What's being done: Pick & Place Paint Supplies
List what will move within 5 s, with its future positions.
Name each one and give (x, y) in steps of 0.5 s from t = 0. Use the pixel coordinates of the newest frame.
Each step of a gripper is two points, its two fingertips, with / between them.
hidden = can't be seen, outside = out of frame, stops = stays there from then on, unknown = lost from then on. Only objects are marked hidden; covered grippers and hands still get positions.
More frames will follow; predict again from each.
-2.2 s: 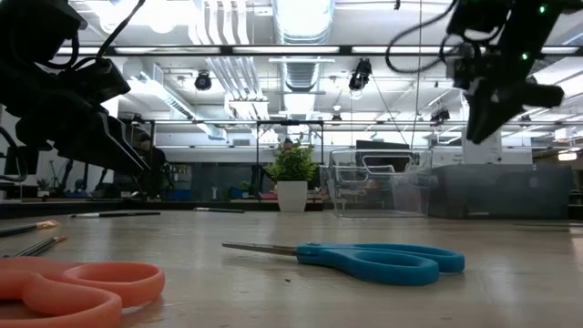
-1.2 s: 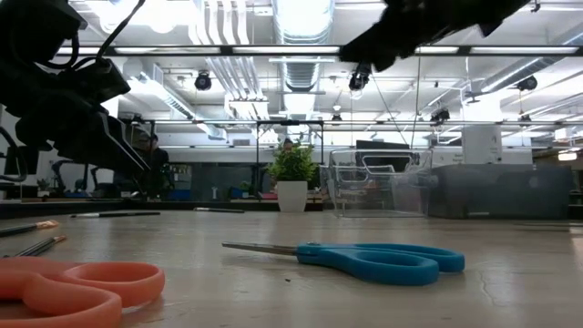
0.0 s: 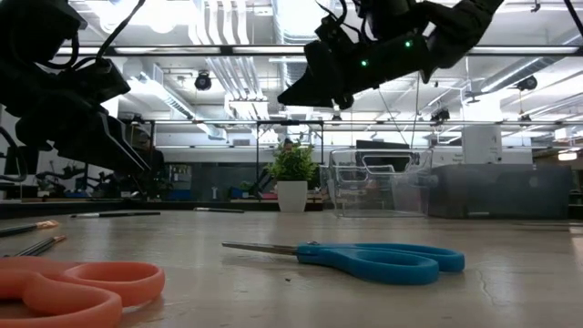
robot's right gripper: (279, 101)/(283, 103) (242, 125)/(248, 126) (224, 148)/(231, 150) (229, 169)/(235, 171) (206, 181)/(213, 184) (220, 183)/(227, 185) (220, 183)/(227, 187) (195, 159)/(202, 163) (193, 135)/(201, 136) (213, 92)/(223, 95) (316, 70)/(320, 76)

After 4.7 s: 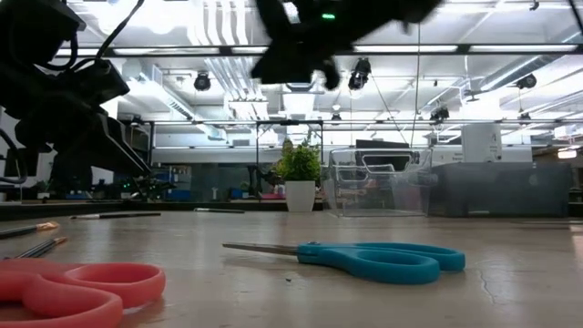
robot's left gripper: (149, 170)/(142, 171) (148, 171)/(141, 172) (148, 171)/(141, 172) (148, 171)/(141, 172) (148, 171)/(141, 172) (148, 171)/(141, 172) (161, 153)/(166, 132) (180, 110)/(186, 80) (154, 142)/(171, 127) (135, 166)/(156, 159) (116, 196)/(135, 200)
robot's right gripper: (252, 75)/(260, 80) (358, 61)/(359, 68) (400, 57)/(399, 64) (401, 67)/(399, 73) stops

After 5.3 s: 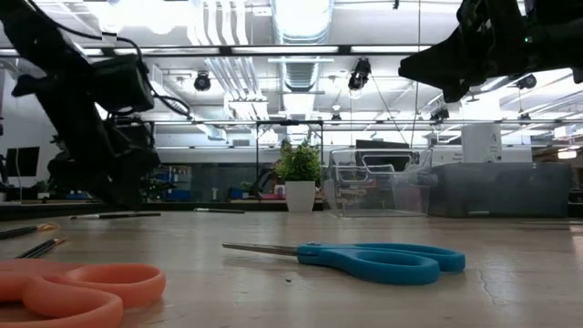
black-handled paintbrush: (116, 215) (116, 215) (120, 216) (124, 217) (128, 217) (130, 218) (146, 218) (198, 221) (282, 226) (333, 228) (328, 227)
robot's left gripper: (117, 206)/(138, 209) (118, 221)/(139, 222) (122, 222)/(131, 223) (128, 223)/(128, 223) (134, 219)/(134, 219) (137, 218)/(137, 218) (154, 218)/(154, 218) (204, 224)/(204, 224) (294, 227)/(294, 227) (346, 225)/(346, 225) (344, 204)/(345, 204)

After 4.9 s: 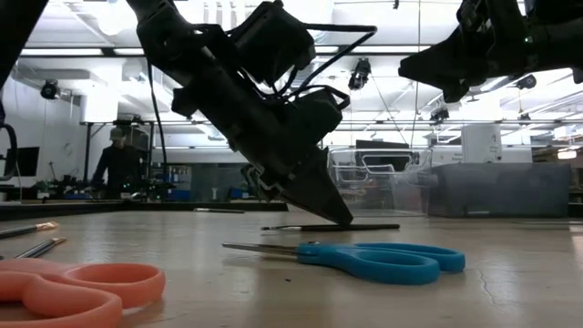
black-handled paintbrush: (331, 228) (319, 225) stops
robot's left gripper: (344, 215)/(345, 215) (317, 204)/(325, 201) (264, 169)/(273, 168) (209, 124)/(211, 117) (167, 111)/(165, 102) (164, 117)/(161, 109) (155, 146)/(151, 142) (147, 165)/(142, 164) stops

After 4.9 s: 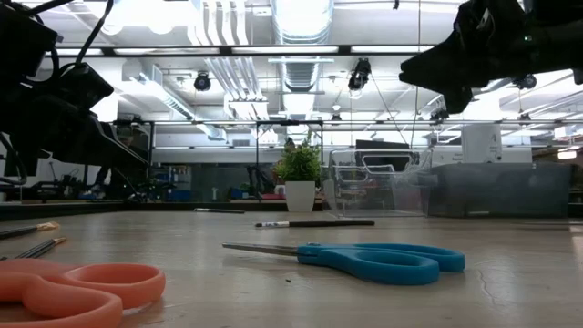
black-handled paintbrush: (315, 223) (315, 223) (315, 223) (315, 223) (315, 223) (316, 224) (320, 224) (326, 217) (336, 187) (345, 157) (391, 118)
robot's right gripper: (400, 69)/(399, 77) (390, 140)/(386, 141) (336, 173)/(334, 174) (306, 206)/(305, 205) (308, 235)/(306, 233) (309, 239)/(308, 239) (309, 235)/(309, 234) (310, 225)/(310, 225) (304, 215)/(304, 215) (303, 177)/(303, 177) (383, 121)/(382, 121)

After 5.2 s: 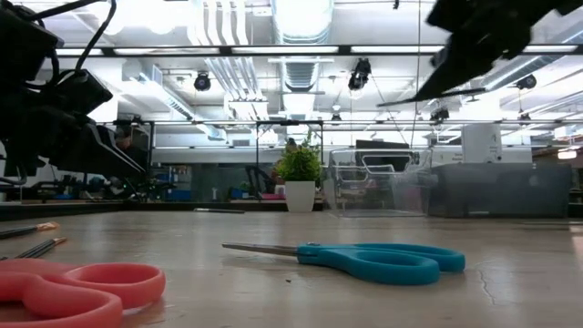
black-handled paintbrush: (432, 97) (464, 96) (478, 111) (487, 130) (494, 148) (494, 158) (493, 171) (492, 206) stops
robot's right gripper: (417, 100)/(417, 100) (453, 94)/(453, 94) (464, 119)/(464, 119) (475, 140)/(475, 140) (478, 157)/(479, 157) (476, 172)/(476, 172) (477, 178)/(478, 175) (465, 156)/(468, 155) (405, 70)/(407, 76) (376, 65)/(379, 71) (378, 64)/(380, 70)

